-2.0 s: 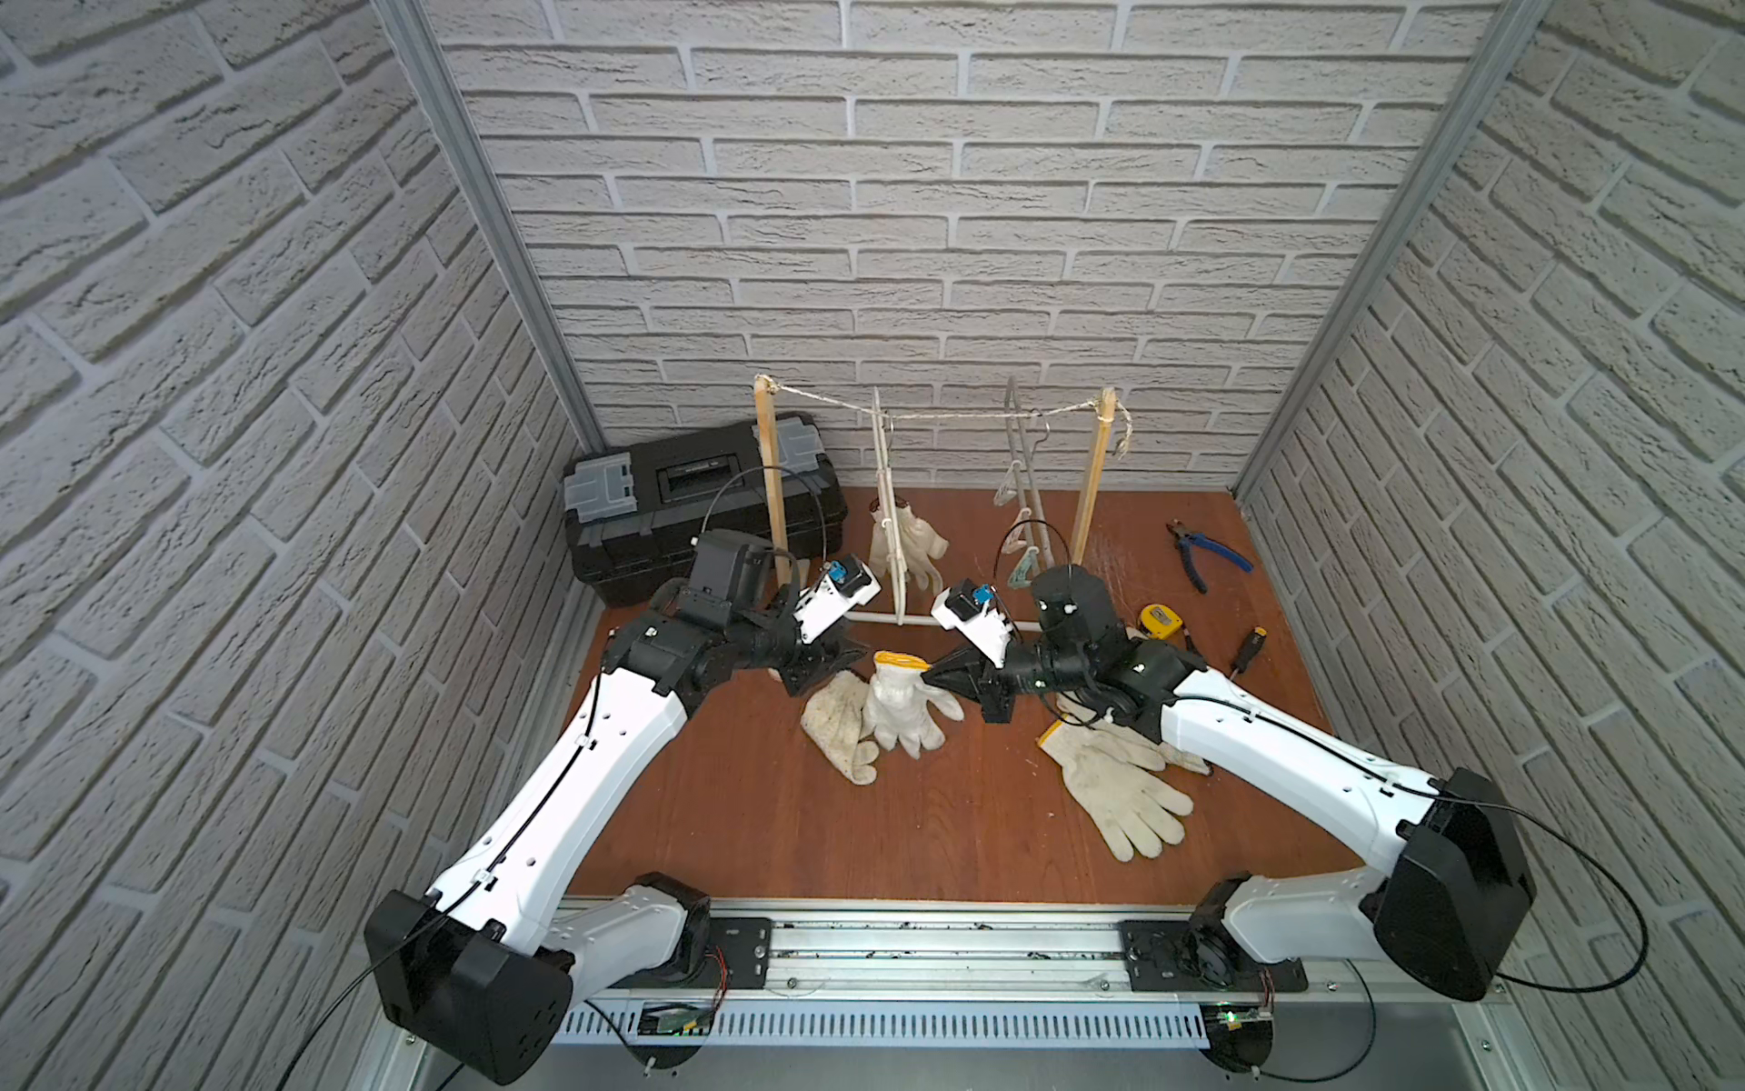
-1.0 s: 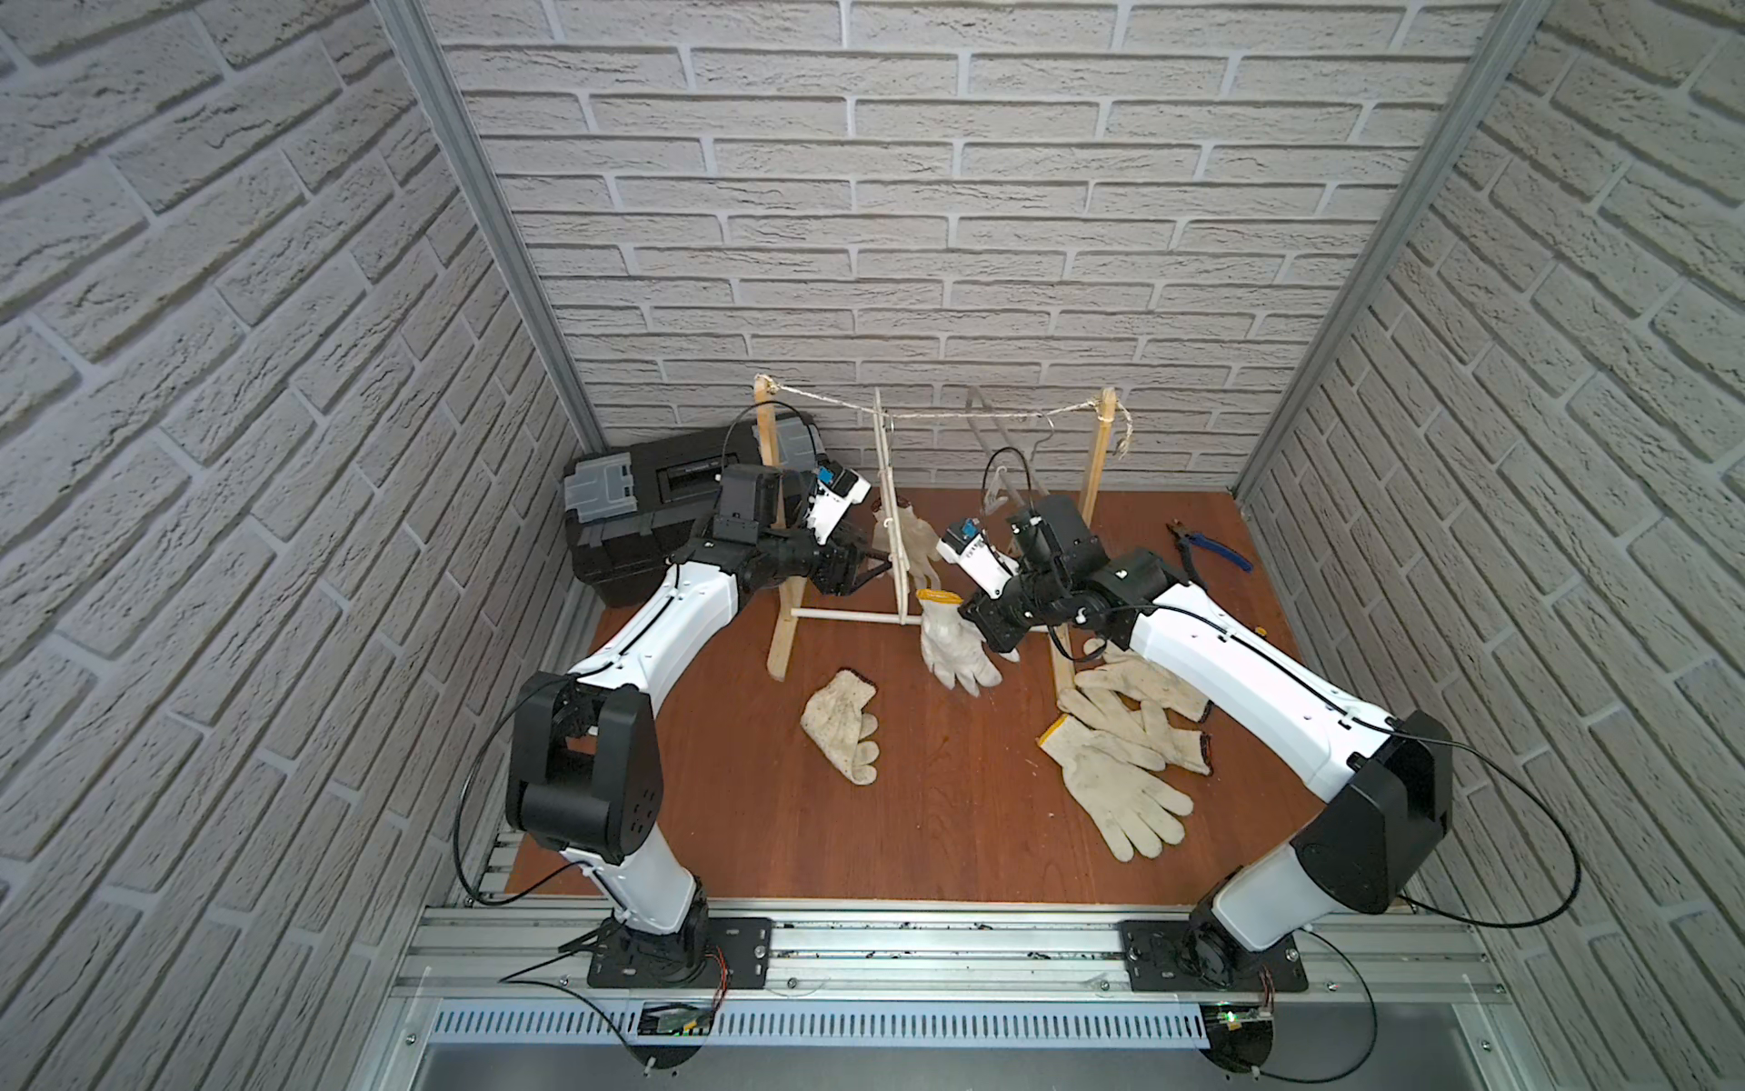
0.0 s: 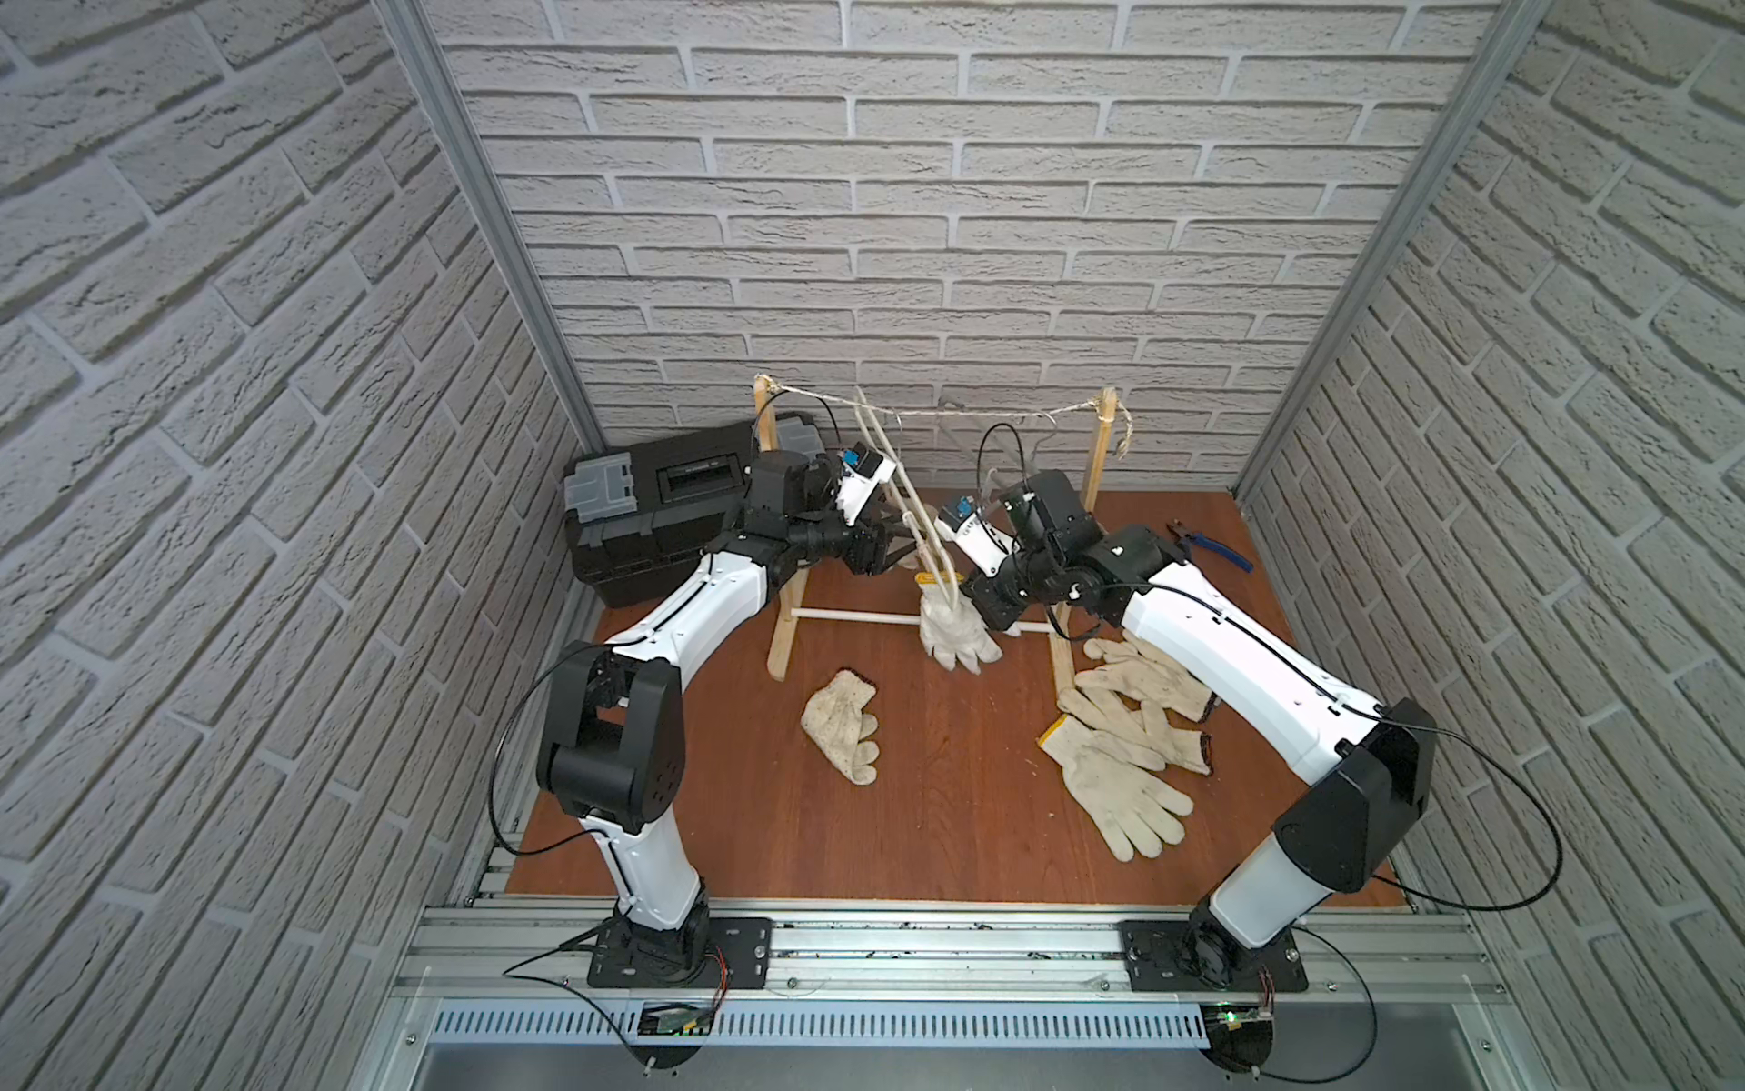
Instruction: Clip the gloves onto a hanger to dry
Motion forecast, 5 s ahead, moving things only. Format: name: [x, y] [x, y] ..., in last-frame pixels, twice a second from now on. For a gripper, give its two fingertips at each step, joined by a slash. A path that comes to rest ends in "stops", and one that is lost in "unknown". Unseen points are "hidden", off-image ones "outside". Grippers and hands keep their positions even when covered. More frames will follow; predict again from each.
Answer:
white glove with yellow cuff: [954, 622] [960, 625] [979, 622] [1008, 611] [1016, 613] [1000, 630] [960, 662] [948, 656] [943, 648] stops
cream clip hanger: [908, 496] [919, 494] [916, 494] [914, 491] [916, 491] [913, 511] [913, 535] stops
robot's left gripper: [904, 517]/[925, 540] [919, 509]/[938, 530] [926, 515]/[942, 535] [929, 515]/[942, 532] [936, 518]/[941, 526] [929, 547]/[934, 556] [922, 573]/[926, 583] stops
robot's right gripper: [968, 588]/[968, 587] [971, 589]/[972, 588] [988, 585]/[989, 584] [1013, 574]/[1015, 573] [1018, 571]/[1019, 570] [1000, 590]/[1001, 589] [958, 623]/[958, 622] [954, 613]/[955, 612] [948, 610]/[948, 609] stops

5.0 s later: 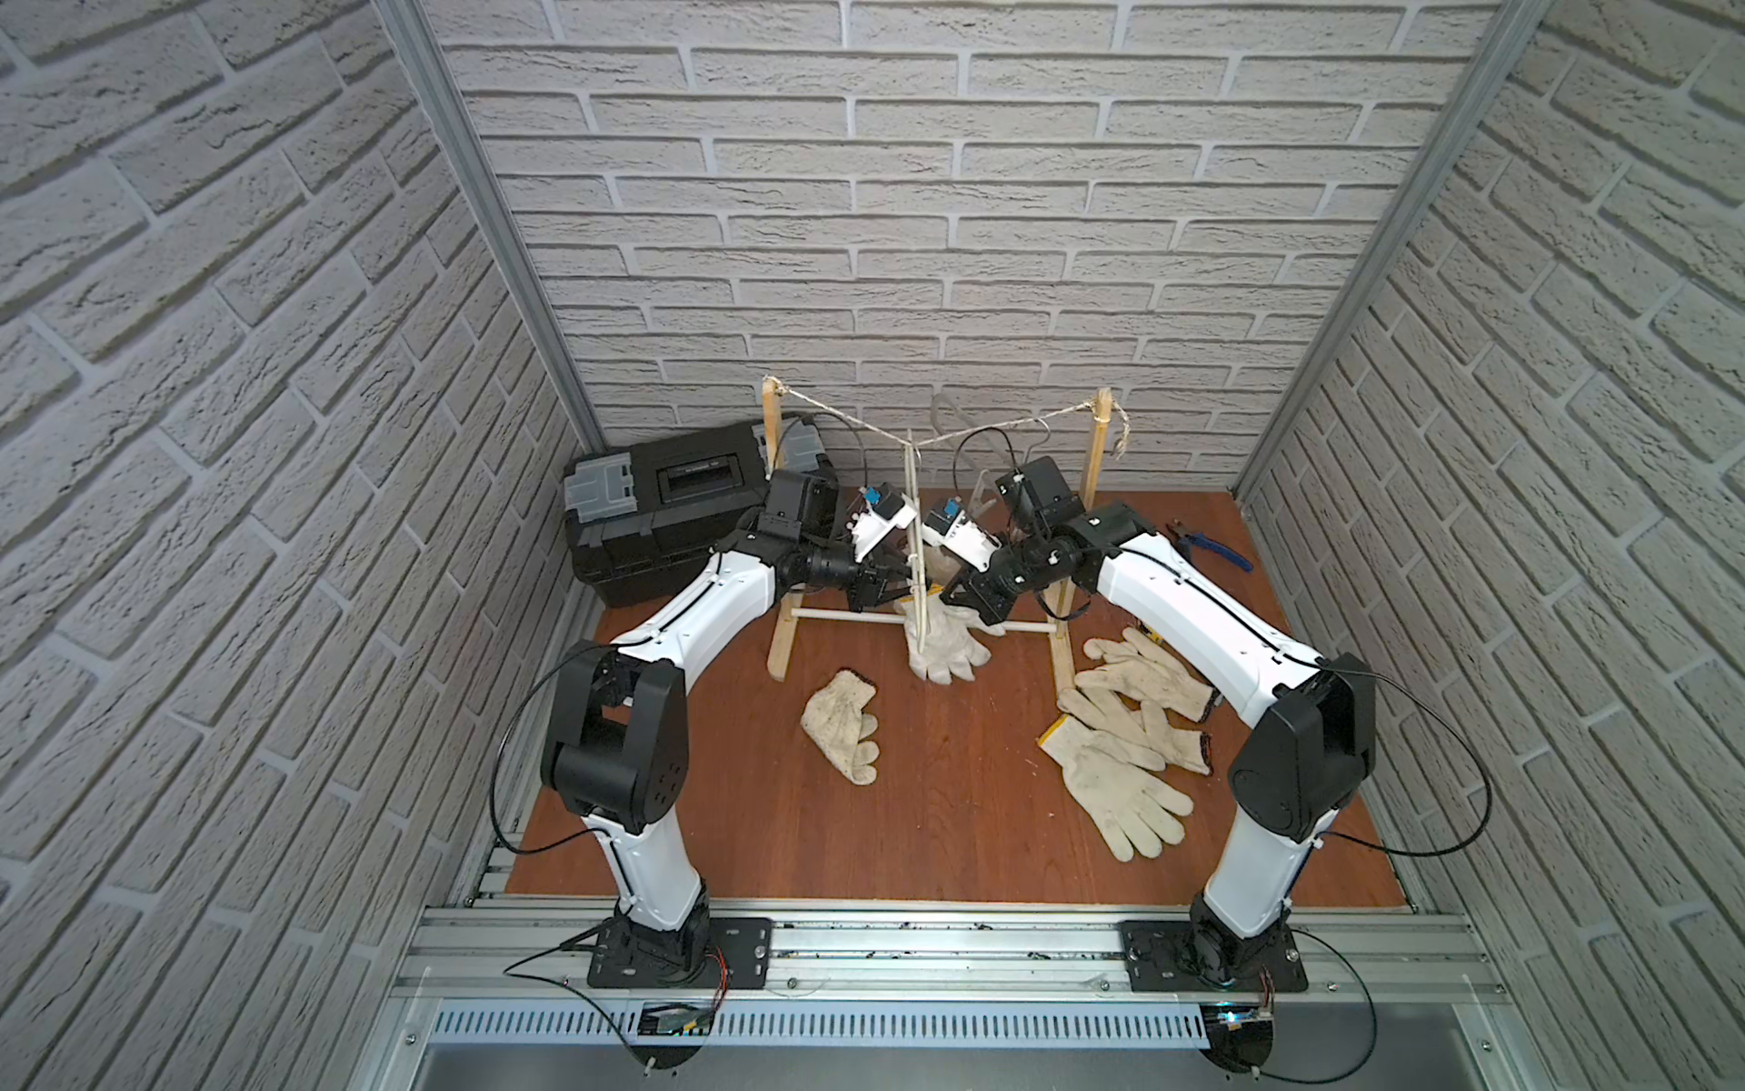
white glove with yellow cuff: [943, 636] [924, 625] [922, 606] stops
beige glove with dark cuff: [840, 726] [840, 726] [840, 726] [840, 726] [839, 725] [837, 724] [836, 723] [839, 711] [864, 689] [899, 692] [904, 689]
grey clip hanger: [998, 491] [1009, 485] [1012, 485] [1017, 487] [1023, 491] stops
robot's left gripper: [927, 577]/[931, 587] [918, 571]/[929, 592] [880, 579]/[904, 606] [830, 637]/[863, 655] [828, 679]/[858, 691] [846, 682]/[851, 684] [840, 677]/[853, 681] [842, 669]/[849, 671] [871, 646]/[877, 648] [911, 650]/[917, 652] [915, 652]/[922, 654]
robot's right gripper: [945, 598]/[946, 597] [947, 594]/[949, 592] [945, 595]/[955, 581] [965, 604]/[985, 579] [1003, 627]/[1027, 601] [1007, 629]/[1032, 603] [1004, 634]/[1029, 609] [994, 638]/[1018, 615] [942, 681]/[965, 669] [913, 666]/[932, 660] [915, 656]/[933, 652]

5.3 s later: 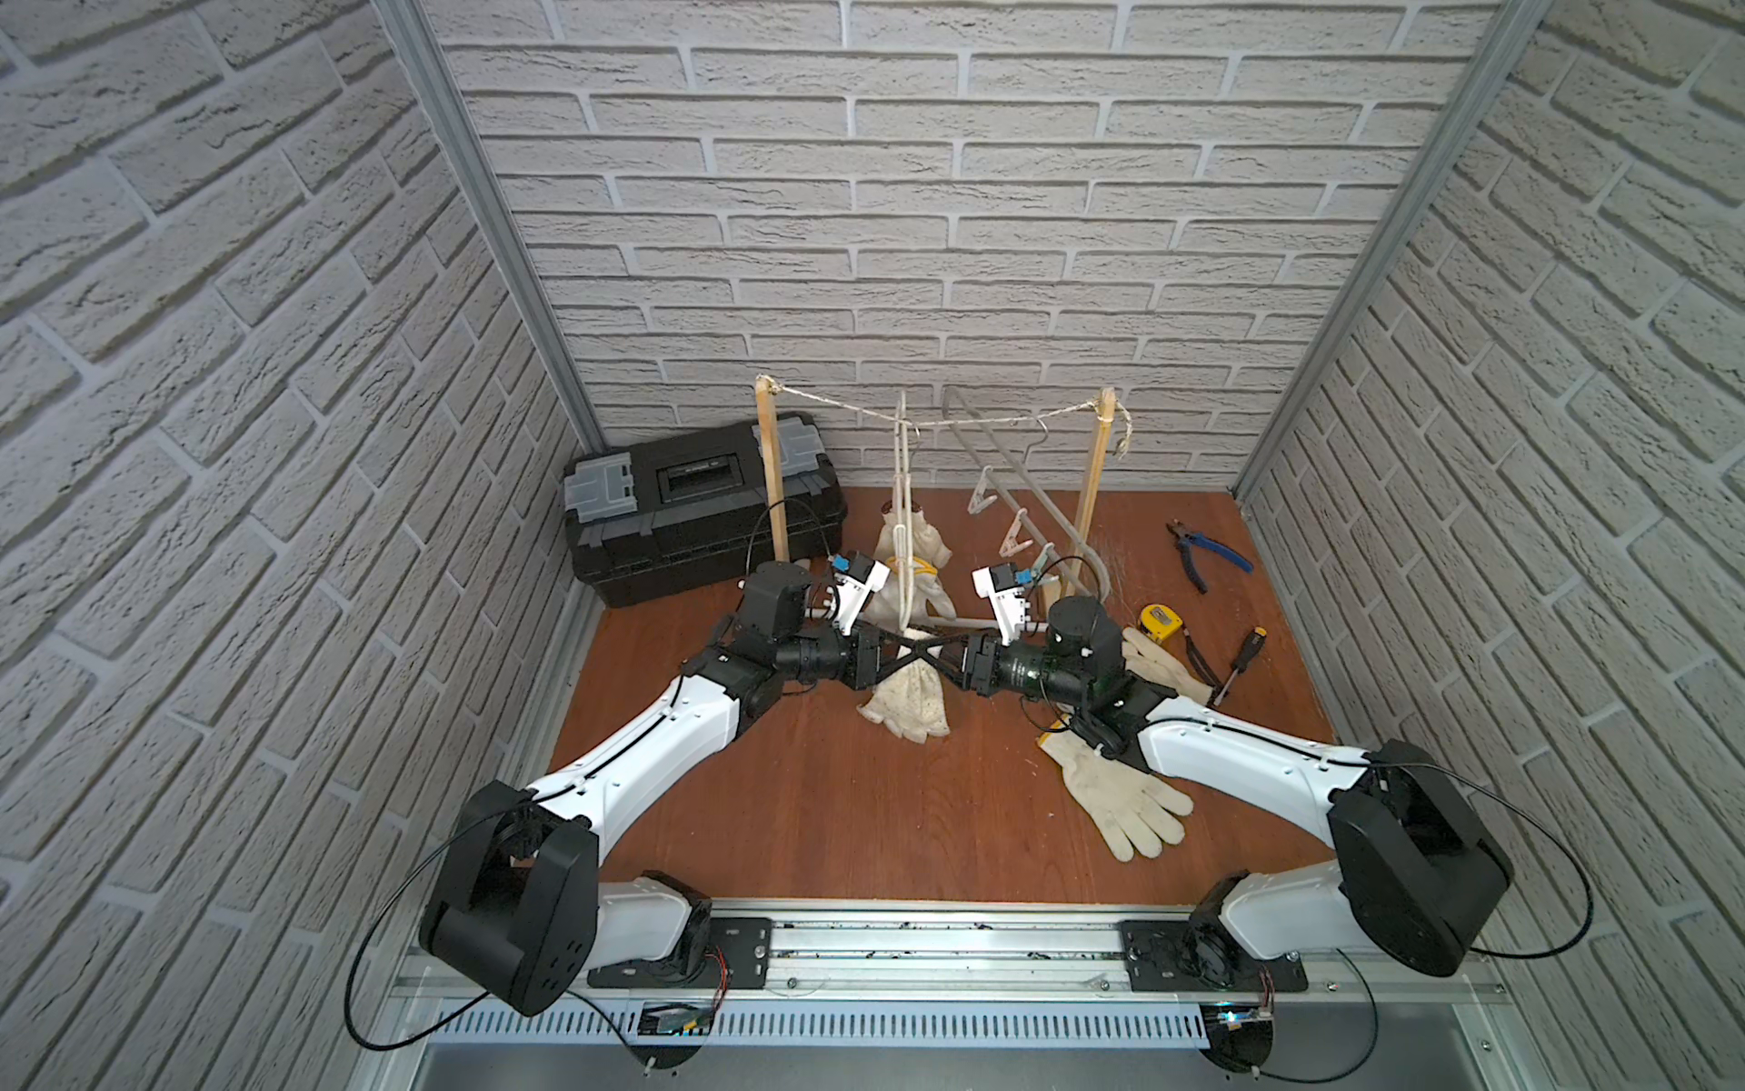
beige glove with dark cuff: [908, 687] [924, 687] [957, 666] [968, 668] [979, 666] [980, 663] [982, 660] [991, 666] [993, 672] [974, 670] [957, 665]
robot's left gripper: [915, 650]/[921, 652] [889, 645]/[908, 653] [871, 593]/[891, 607] [900, 586]/[916, 603] [920, 566]/[932, 586] [931, 562]/[943, 582] [937, 558]/[950, 577] [947, 568]/[951, 575] [932, 580]/[936, 588] [932, 596]/[935, 604] [932, 598]/[936, 606]
robot's right gripper: [916, 649]/[929, 646] [921, 654]/[923, 654] [940, 636]/[942, 634] [949, 633]/[951, 631] [958, 629]/[960, 627] [961, 624]/[963, 623] [962, 624]/[965, 622] [967, 628]/[969, 626] [986, 632]/[989, 630] [948, 640]/[949, 638] [944, 634]/[945, 632]

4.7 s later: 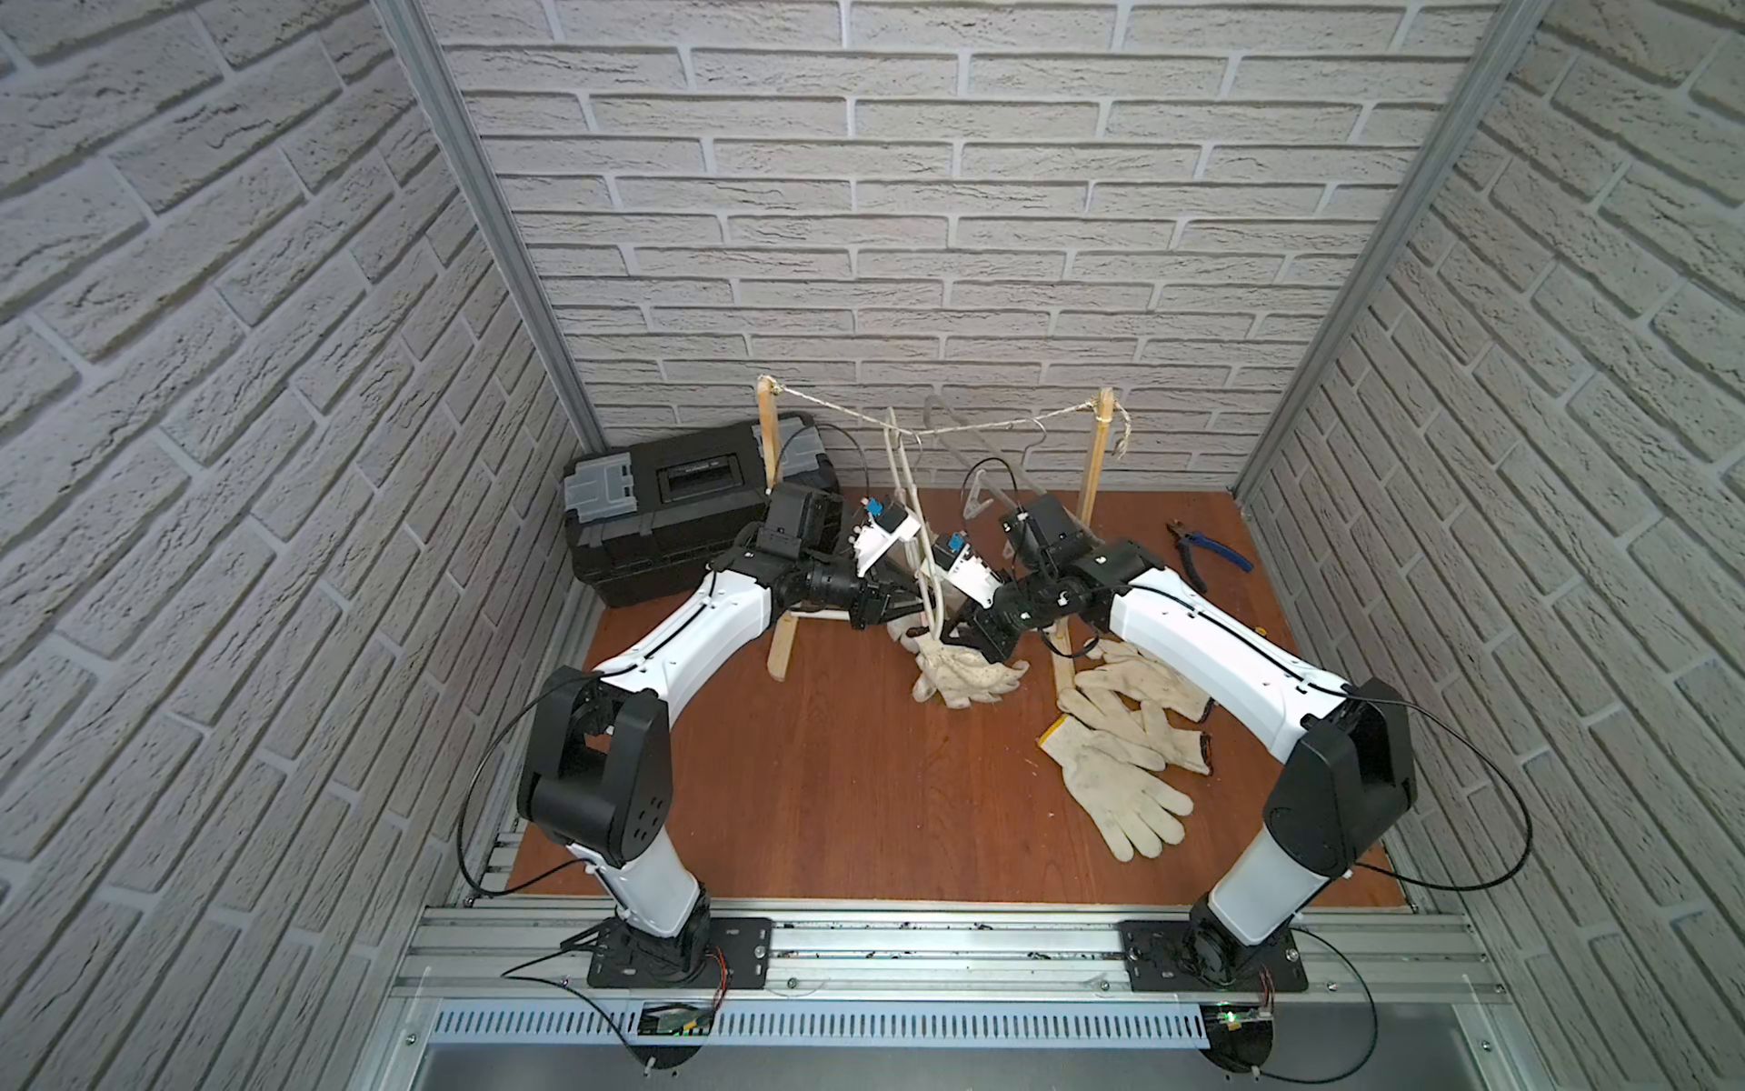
white glove with yellow cuff: [916, 608] [920, 607] [924, 606] [922, 598] [915, 597] [907, 596] [898, 594] [885, 591] [855, 586] [838, 577] [836, 584]
beige glove with dark cuff: [963, 668] [954, 663] [945, 658] [943, 653] [928, 647] [912, 640] [896, 631] [876, 624] [838, 621] [817, 611] [812, 619]
beige knit glove: [913, 562] [917, 561] [921, 559] [919, 554] [917, 549] [914, 547] [910, 546] [904, 545] [883, 541] stops
cream clip hanger: [913, 526] [915, 526] [916, 526] [914, 517] [907, 511] [902, 504] [898, 497] [884, 490] [835, 487] [822, 481] [818, 485]
robot's left gripper: [932, 596]/[936, 604] [932, 599]/[936, 607] [932, 598]/[935, 607] [918, 590]/[930, 611] [861, 599]/[891, 620] [840, 547]/[887, 569] [839, 578]/[867, 593] [803, 584]/[808, 586] [725, 588]/[739, 592] [720, 593]/[752, 600] [723, 666]/[784, 684]
robot's right gripper: [943, 639]/[944, 636] [943, 631]/[944, 629] [940, 623]/[941, 621] [934, 618]/[938, 611] [915, 620]/[922, 611] [892, 620]/[900, 611] [890, 618]/[900, 608] [911, 619]/[932, 599] [944, 622]/[969, 600] [983, 663]/[1013, 644] [1050, 739]/[1088, 728]

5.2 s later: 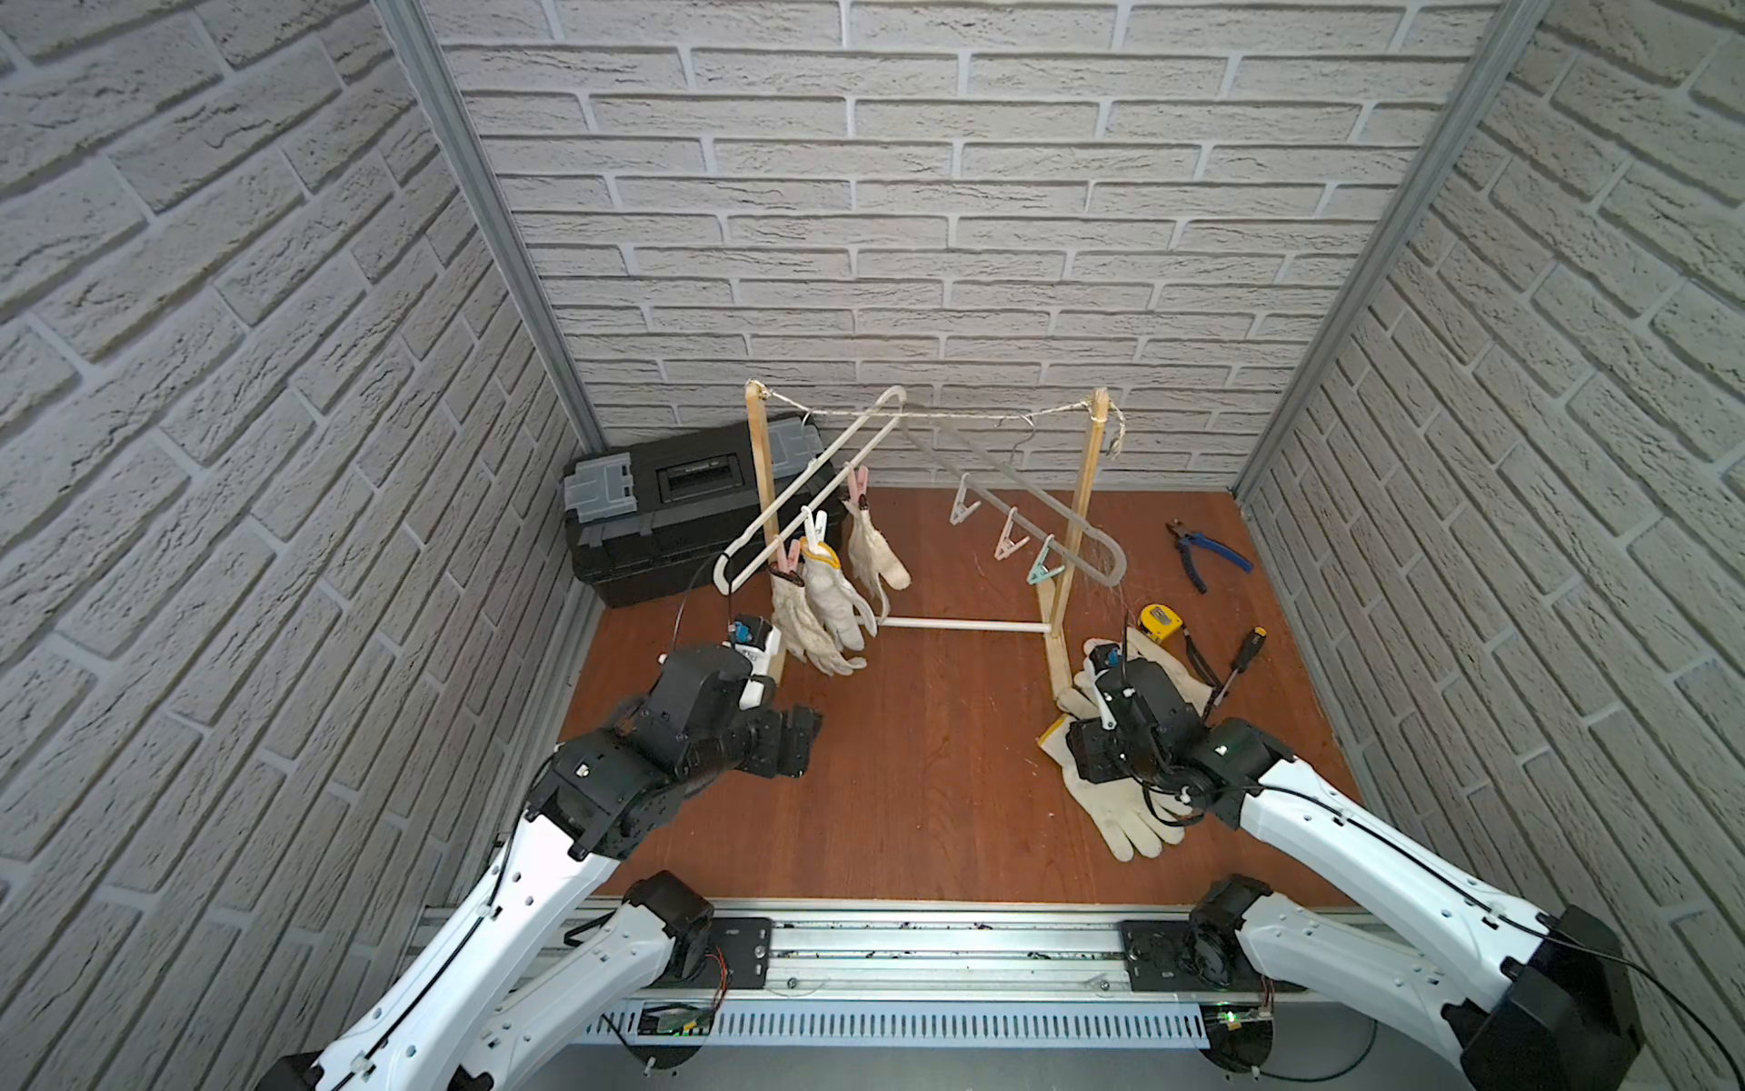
beige glove with yellow cuff: [1118, 788] [1118, 788] [1116, 788] [1099, 792] [1043, 784] [983, 754] [979, 736] [983, 740] [968, 741] [935, 734] [936, 717]
beige knit glove: [875, 556] [872, 540] [866, 533] [861, 524] stops
robot's left gripper: [749, 703]/[820, 719] [857, 718]/[920, 738] [875, 723]/[937, 742] [876, 723]/[936, 746] [899, 692]/[942, 741] [925, 671]/[947, 730] [943, 648]/[951, 707] [950, 692]/[950, 699] [934, 690]/[934, 693] [921, 685]/[922, 687] [924, 672]/[925, 675]
robot's right gripper: [1069, 741]/[1108, 734] [1043, 738]/[1071, 734] [1043, 741]/[1054, 739] [1040, 738]/[1041, 738] [1012, 748]/[1013, 748] [976, 722]/[977, 721] [968, 705]/[968, 704] [979, 699]/[979, 698] [975, 702]/[982, 675] [943, 718]/[960, 679] [931, 695]/[957, 661]

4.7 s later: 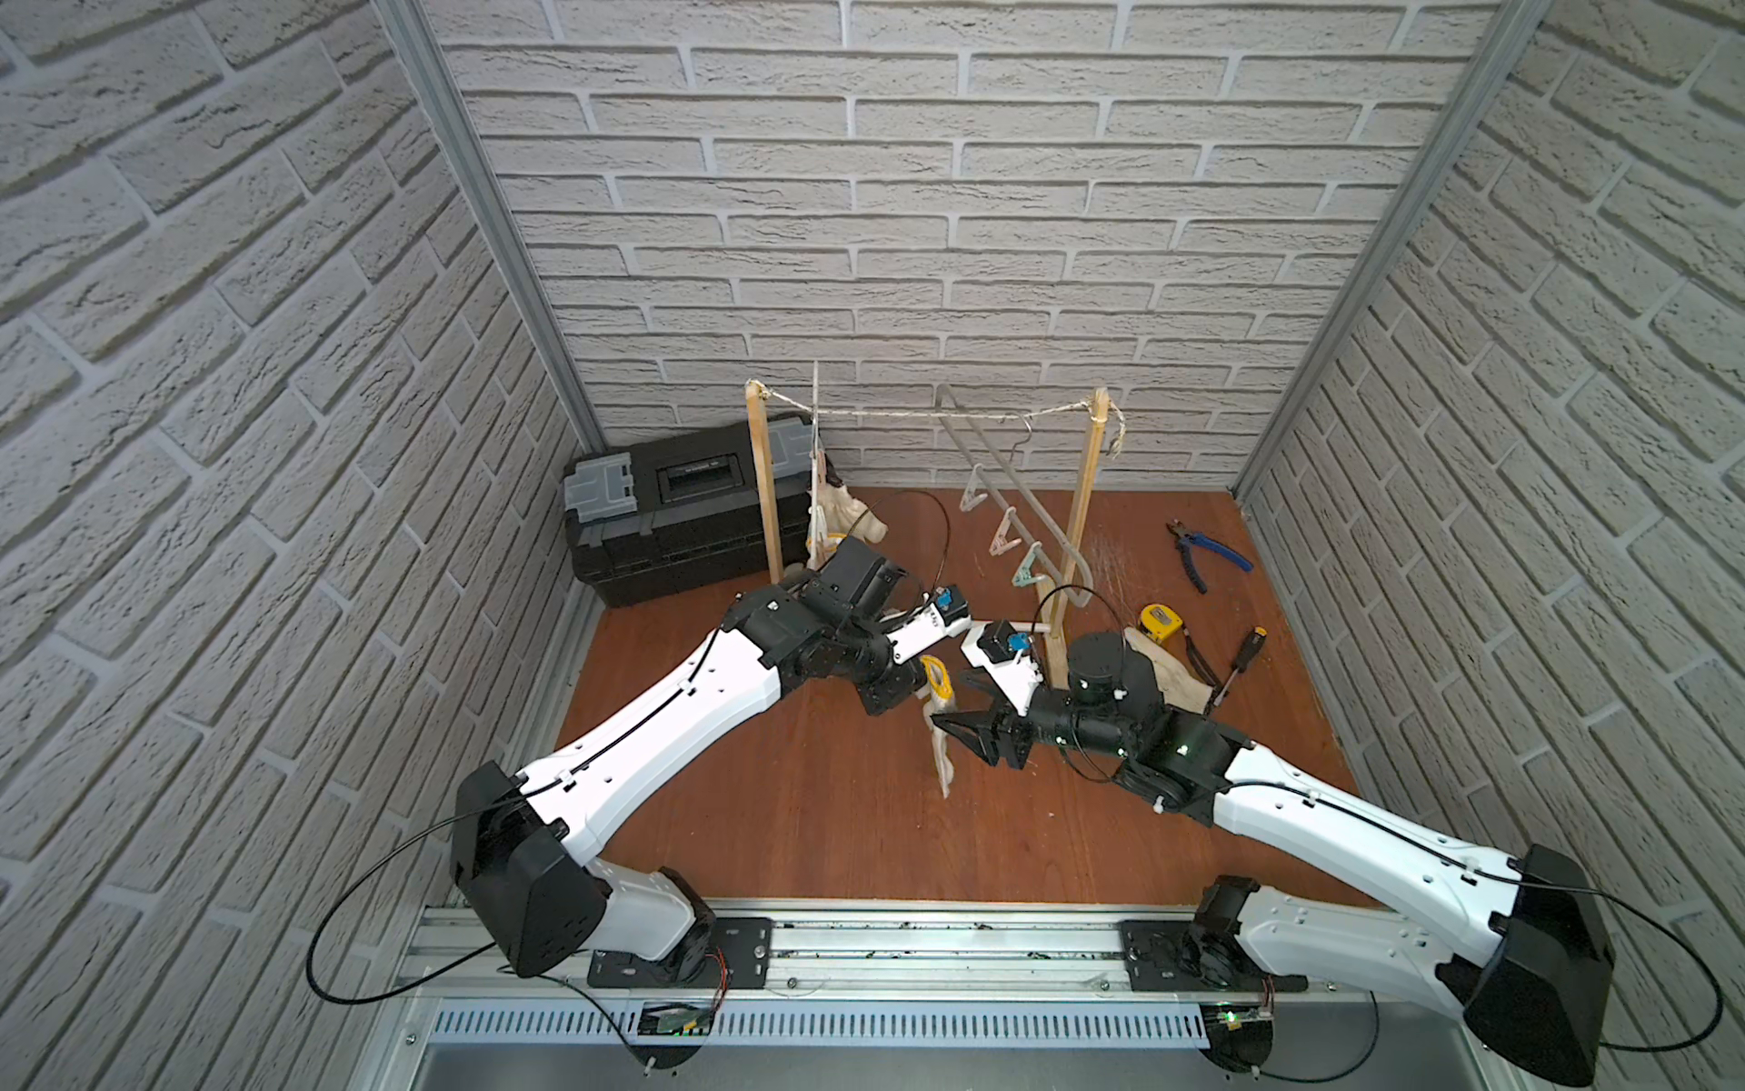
beige glove with yellow cuff: [938, 726] [935, 712] [941, 696] [938, 690] [943, 697] [976, 720] [1103, 693] [1063, 624] [1047, 604] [1023, 591] [992, 576]
beige knit glove: [848, 521] [848, 521] [848, 521] [848, 521] [848, 521] [848, 521] [848, 521] hidden [875, 554] stops
robot's left gripper: [920, 675]/[922, 677] [924, 666]/[925, 668] [924, 662]/[926, 664] [920, 659]/[922, 661] [918, 662]/[919, 664] [912, 628]/[937, 655] [883, 591]/[921, 617] [899, 565]/[945, 593] [908, 497]/[952, 529] [920, 514]/[962, 547] [927, 528]/[970, 561]
robot's right gripper: [934, 718]/[955, 679] [915, 698]/[942, 663] [926, 675]/[946, 660] [936, 665]/[959, 648] [940, 649]/[943, 647] [987, 674]/[988, 673] [1130, 665]/[1132, 665] [1075, 564]/[1077, 563] [1061, 553]/[1062, 552] [1032, 528]/[1034, 528] [1000, 514]/[1002, 514]

